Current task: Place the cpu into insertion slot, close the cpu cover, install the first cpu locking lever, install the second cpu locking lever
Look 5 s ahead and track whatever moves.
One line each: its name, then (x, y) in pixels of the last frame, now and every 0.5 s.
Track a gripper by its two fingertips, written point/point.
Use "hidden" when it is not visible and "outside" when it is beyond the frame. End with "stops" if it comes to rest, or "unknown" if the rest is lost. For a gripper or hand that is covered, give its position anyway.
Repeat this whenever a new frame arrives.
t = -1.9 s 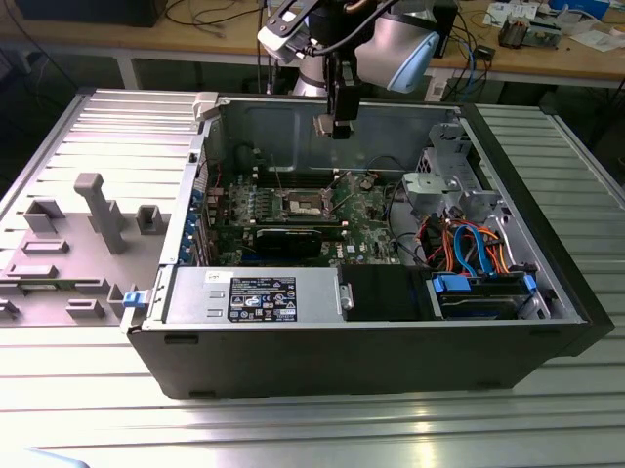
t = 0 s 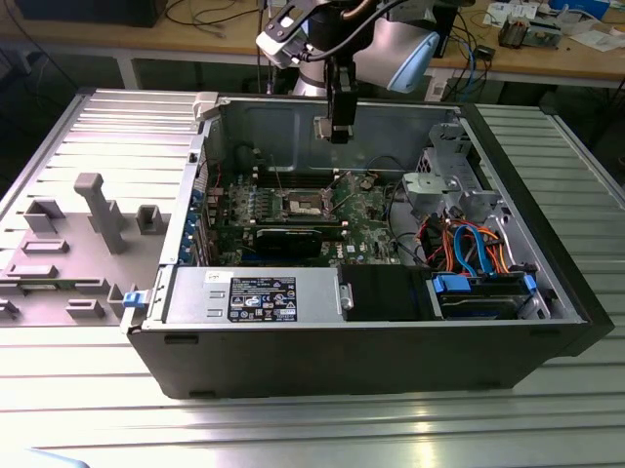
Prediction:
silver square CPU chip: (334, 129) (334, 129) (331, 132) (325, 137) (322, 140) (321, 143) (320, 146) (320, 146) (320, 150) (318, 160) (317, 162)
gripper: (337, 141)/(335, 122) (337, 141)/(335, 122) (334, 144)/(331, 125) (326, 148)/(324, 129) (323, 151)/(321, 132) (321, 156)/(319, 138) (321, 157)/(319, 138) (321, 157)/(319, 138) (321, 159)/(319, 140) (320, 173)/(317, 154) (319, 173)/(317, 154)

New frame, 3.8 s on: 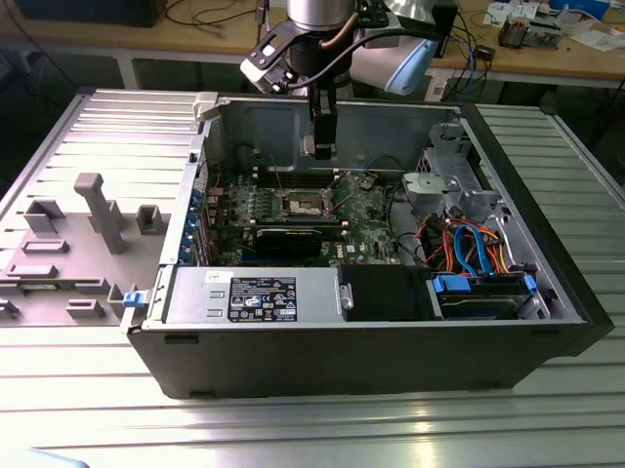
silver square CPU chip: (320, 146) (318, 156) (317, 162) (317, 162) (317, 163) (317, 166) (316, 169) (316, 172) stops
gripper: (321, 157)/(319, 138) (320, 172)/(318, 153) (320, 173)/(317, 154) (319, 173)/(317, 154) (319, 173)/(317, 154) (319, 175)/(317, 156) (319, 179)/(317, 160) stops

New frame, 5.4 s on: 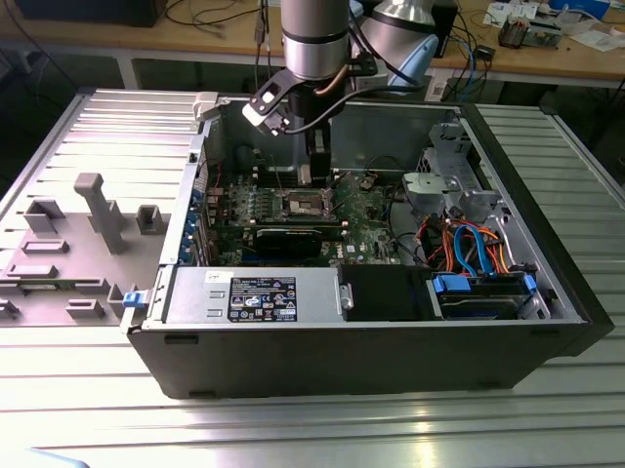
silver square CPU chip: (314, 175) (314, 179) (313, 182) (313, 186) (312, 186) (312, 187) (311, 188) (310, 191) (309, 195) (307, 198) (307, 200)
gripper: (317, 186)/(315, 167) (316, 189)/(314, 171) (316, 193)/(314, 174) (315, 196)/(314, 177) (315, 197)/(314, 178) (315, 197)/(314, 178) (315, 197)/(314, 178) (312, 201)/(310, 182) (311, 204)/(309, 185) (310, 208)/(308, 189) (309, 211)/(307, 192)

